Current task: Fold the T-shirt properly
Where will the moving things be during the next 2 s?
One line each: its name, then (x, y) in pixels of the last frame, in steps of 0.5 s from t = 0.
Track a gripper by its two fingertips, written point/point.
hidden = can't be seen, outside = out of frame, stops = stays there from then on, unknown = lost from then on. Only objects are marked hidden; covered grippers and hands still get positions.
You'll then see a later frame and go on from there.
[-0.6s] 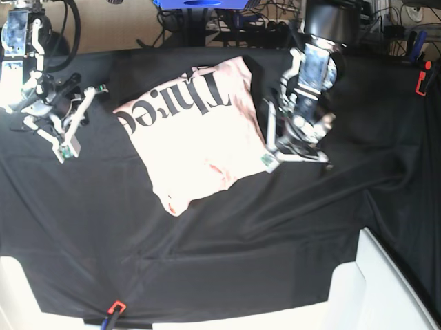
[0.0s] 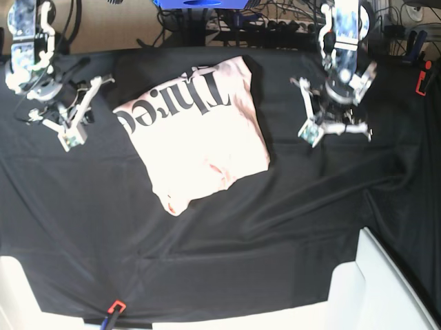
robot's left gripper: (322, 130)/(319, 127) (339, 100)/(338, 100) (338, 58)/(337, 58) (326, 23)/(325, 23) (278, 9)/(278, 9)
robot's right gripper: (91, 118)/(91, 119) (101, 107)/(101, 107) (60, 84)/(60, 85) (60, 25)/(59, 25) outside

